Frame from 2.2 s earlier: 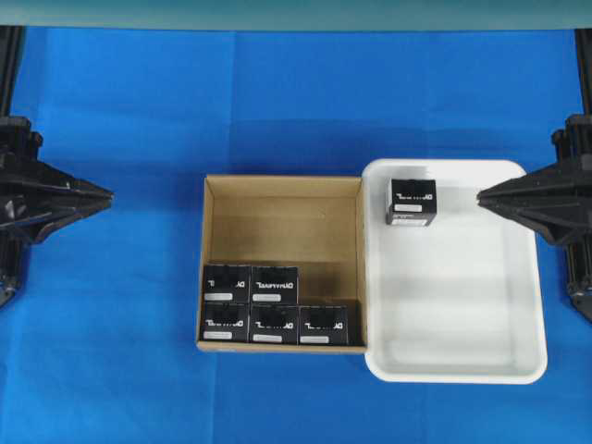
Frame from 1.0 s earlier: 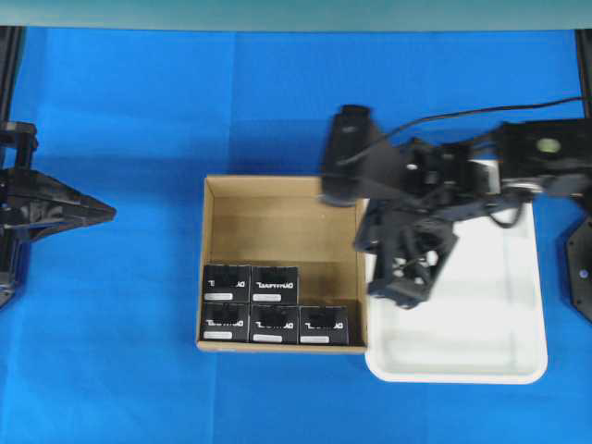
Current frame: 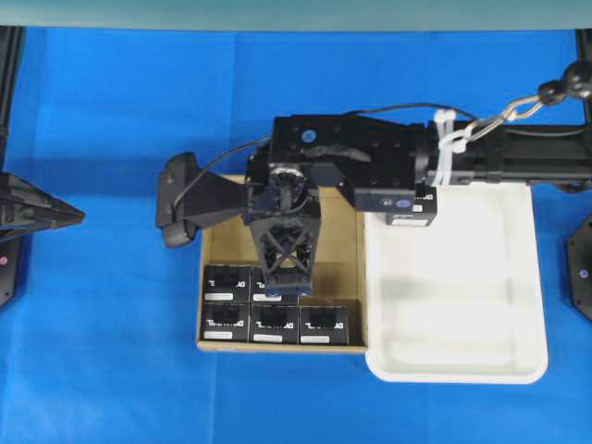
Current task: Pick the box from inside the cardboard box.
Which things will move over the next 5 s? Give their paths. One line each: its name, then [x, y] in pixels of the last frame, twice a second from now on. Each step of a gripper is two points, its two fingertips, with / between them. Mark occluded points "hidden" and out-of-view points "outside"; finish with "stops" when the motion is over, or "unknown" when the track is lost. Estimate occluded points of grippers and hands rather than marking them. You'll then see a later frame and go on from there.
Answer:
small black box with white label: [275, 286] [275, 286] [275, 286] [275, 286] [275, 286] [275, 281] [277, 272] [278, 244] [278, 236] stops
robot's left gripper: [69, 204]/[69, 204] [68, 203]/[68, 203] [64, 202]/[64, 202] [64, 202]/[64, 202] [64, 202]/[64, 202] [64, 202]/[64, 202] [63, 201]/[63, 201] [63, 201]/[63, 201] [62, 201]/[62, 201] [57, 199]/[57, 199] [56, 198]/[56, 198]
robot's right gripper: [280, 255]/[280, 255] [262, 270]/[260, 254] [264, 290]/[262, 228] [268, 303]/[271, 246] [268, 306]/[271, 250] [273, 304]/[276, 249] [274, 283]/[279, 228] [277, 253]/[282, 199] [276, 246]/[281, 193] [269, 238]/[276, 182] [280, 209]/[283, 139]

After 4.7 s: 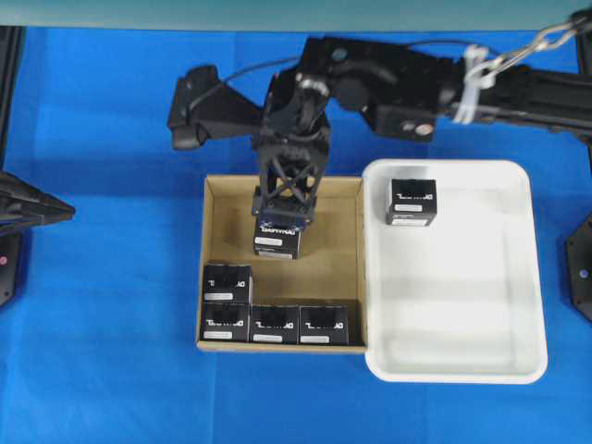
small black box with white label: [278, 235] [278, 235] [278, 235] [278, 235] [278, 235] [277, 235] [276, 235] [276, 236] [283, 220] [352, 164] [443, 155]
robot's right gripper: [272, 230]/[277, 170] [283, 201]/[283, 126] [270, 205]/[271, 129] [269, 241]/[273, 178] [269, 257]/[273, 198] [269, 265]/[273, 207] [269, 269]/[272, 213] [272, 260]/[274, 226] [280, 243]/[282, 206] [360, 193]/[361, 148] [452, 185]/[453, 141]

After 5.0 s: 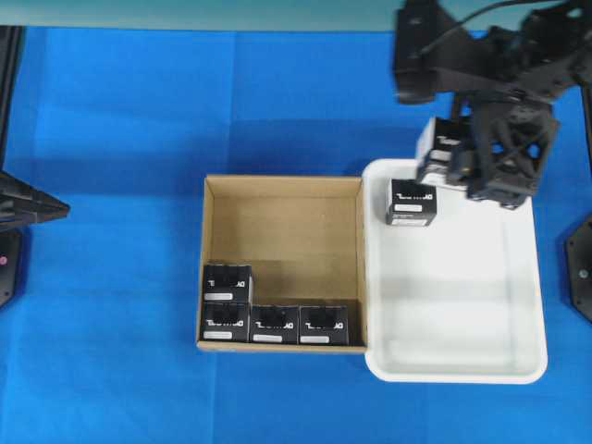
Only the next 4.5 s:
small black box with white label: [444, 155] [469, 179] [476, 196] [461, 201] stops
robot's right gripper: [453, 185]/[454, 140] [499, 209]/[498, 169] [483, 221]/[479, 185] [461, 225]/[457, 191] [460, 225]/[456, 191] [458, 233]/[453, 182] [454, 215]/[454, 160] [474, 191]/[476, 127] [496, 188]/[504, 123] [493, 188]/[501, 122]

